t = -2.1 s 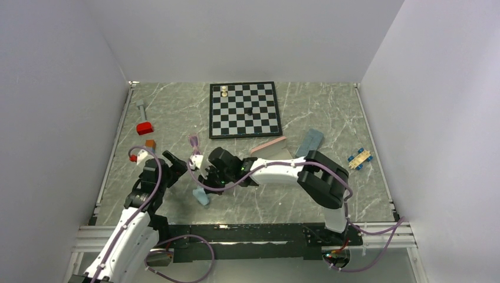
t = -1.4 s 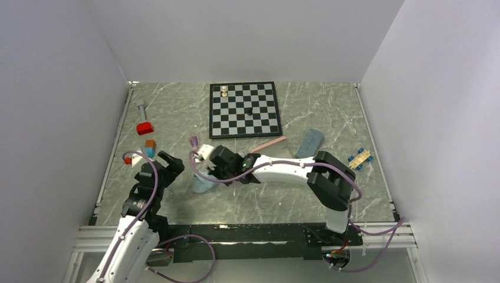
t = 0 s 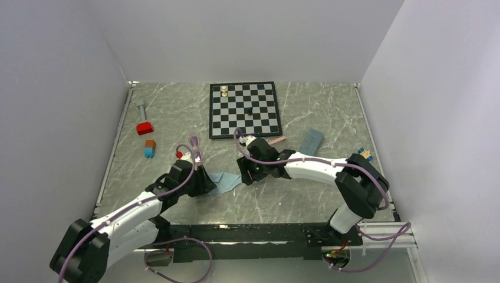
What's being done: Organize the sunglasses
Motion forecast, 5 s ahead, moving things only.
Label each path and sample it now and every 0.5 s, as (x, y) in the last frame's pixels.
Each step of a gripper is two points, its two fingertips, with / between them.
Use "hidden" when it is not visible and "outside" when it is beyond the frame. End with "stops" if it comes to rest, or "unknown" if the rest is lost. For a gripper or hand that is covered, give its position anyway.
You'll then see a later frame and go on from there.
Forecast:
light blue cleaning cloth: (224, 183) (225, 183) (227, 179) (245, 137) (241, 161) (232, 175) stops
robot's left gripper: (207, 189)/(215, 186) (214, 188)/(218, 187) (216, 177)/(216, 177) (243, 131)/(243, 131) (219, 184)/(222, 184) (213, 192)/(221, 191) (217, 186)/(224, 184) (221, 183)/(221, 183) stops
robot's right gripper: (242, 180)/(253, 174) (240, 181)/(251, 175) (242, 177)/(252, 171) (255, 166)/(271, 158) (253, 164)/(271, 157) (248, 177)/(263, 171) (244, 182)/(258, 176) (244, 184)/(256, 179) (244, 184)/(252, 180) (244, 183)/(249, 180) (245, 182)/(245, 182)

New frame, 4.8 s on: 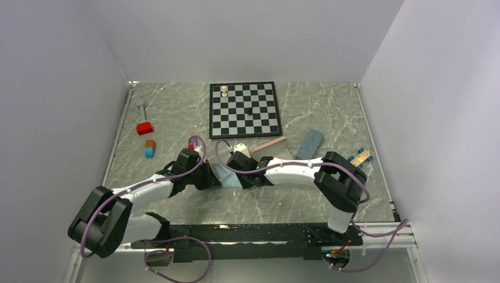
light blue cleaning cloth: (228, 175) (230, 178) (234, 163) (228, 155) (222, 144) (220, 142) (226, 157) (230, 168) (232, 178) (233, 169) (232, 164)
robot's left gripper: (221, 184)/(221, 184) (221, 175)/(221, 175) (222, 158)/(222, 158) (225, 151)/(225, 151) (221, 133)/(221, 133) (218, 128)/(218, 128) (212, 145)/(212, 145) (215, 164)/(215, 164) (215, 174)/(215, 174) (214, 162)/(214, 162) (218, 154)/(218, 154)
robot's right gripper: (244, 183)/(248, 180) (241, 180)/(241, 180) (243, 162)/(243, 162) (237, 164)/(237, 164) (224, 151)/(224, 151) (225, 155)/(225, 155) (240, 158)/(240, 158) (244, 165)/(244, 165) (244, 175)/(244, 175) (245, 157)/(245, 157) (247, 155)/(247, 155)

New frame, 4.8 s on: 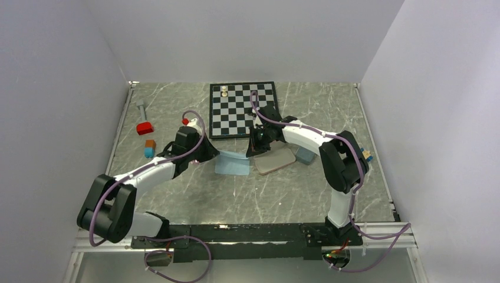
robot's left gripper: (219, 152)/(219, 152) (216, 158)/(216, 158) (217, 163)/(217, 163) (217, 167)/(217, 167) (217, 170)/(217, 170) (218, 169)/(218, 169) (217, 170)/(217, 170) (217, 168)/(217, 168) (209, 169)/(223, 167) (201, 153)/(220, 152) (189, 149)/(209, 146)
robot's right gripper: (247, 155)/(247, 155) (246, 158)/(246, 158) (246, 163)/(246, 163) (247, 165)/(247, 165) (245, 165)/(247, 165) (244, 165)/(246, 165) (245, 166)/(247, 166) (245, 167)/(248, 167) (245, 167)/(253, 166) (242, 145)/(261, 139) (257, 133)/(278, 130)

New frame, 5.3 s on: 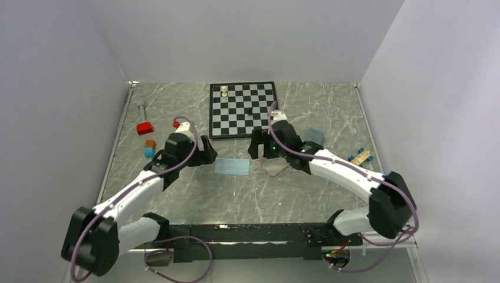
light blue cleaning cloth: (232, 167) (232, 167) (232, 167) (232, 167) (232, 167) (232, 167) (232, 167) (232, 167) (234, 166) (244, 162) (254, 159)
robot's left gripper: (197, 156)/(216, 153) (201, 162)/(220, 160) (201, 164)/(220, 161) (200, 163)/(219, 161) (202, 166)/(219, 164) (210, 164)/(221, 163) (214, 163)/(220, 163) (217, 164)/(221, 164) (220, 164)/(220, 164) (221, 164)/(221, 164) (239, 160)/(239, 160)
robot's right gripper: (249, 150)/(270, 147) (255, 173)/(275, 169) (247, 173)/(266, 168) (244, 159)/(263, 156) (245, 159)/(265, 155) (242, 166)/(256, 164) (242, 166)/(251, 165) (242, 165)/(250, 165) (243, 165)/(248, 165) (243, 165)/(243, 165) (256, 160)/(256, 160)

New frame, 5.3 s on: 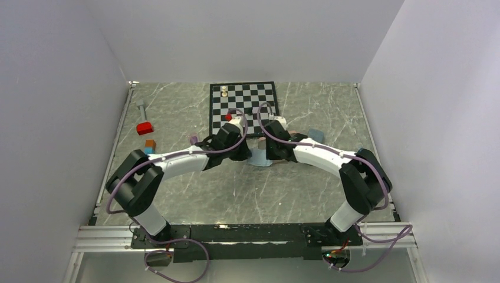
light blue cleaning cloth: (259, 157) (273, 154) (276, 156) (279, 155) stops
robot's left gripper: (251, 154)/(251, 154) (266, 152)/(266, 152) (266, 155)/(266, 155) (266, 155)/(266, 155) (265, 157)/(268, 157) (266, 156)/(271, 156) (260, 153)/(278, 154) (240, 146)/(261, 146) (217, 150)/(238, 148) (213, 150)/(234, 147) (212, 150)/(233, 148)
robot's right gripper: (270, 155)/(270, 155) (287, 149)/(287, 149) (289, 151)/(289, 151) (287, 150)/(287, 150) (288, 149)/(288, 149) (289, 148)/(290, 148) (287, 145)/(298, 145) (282, 145)/(289, 145) (286, 153)/(289, 153) (287, 151)/(292, 151) (287, 146)/(291, 146)

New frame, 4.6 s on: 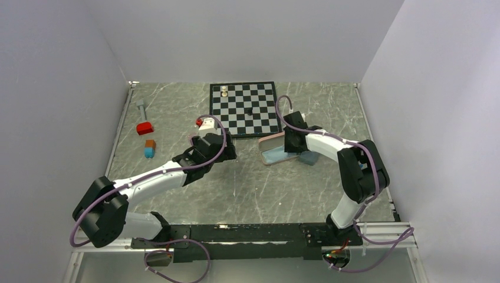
purple sunglasses: (195, 149) (195, 149) (195, 149) (195, 149) hidden (195, 149) (195, 149) (195, 149) (199, 148) (209, 142) (220, 137)
robot's left gripper: (212, 150)/(234, 147) (212, 151)/(233, 148) (210, 152)/(231, 149) (209, 152)/(230, 149) (198, 146)/(219, 141) (184, 152)/(205, 144) (165, 155)/(183, 142) (184, 147)/(198, 138) (193, 146)/(201, 143) (196, 148)/(196, 148) (216, 136)/(216, 136)
robot's right gripper: (288, 150)/(292, 150) (287, 146)/(291, 146) (287, 146)/(294, 146) (292, 134)/(308, 136) (329, 124)/(350, 137) (350, 129)/(366, 145) (346, 129)/(361, 146) (345, 129)/(360, 145) (345, 129)/(360, 145) (345, 129)/(361, 145) (322, 124)/(340, 134)

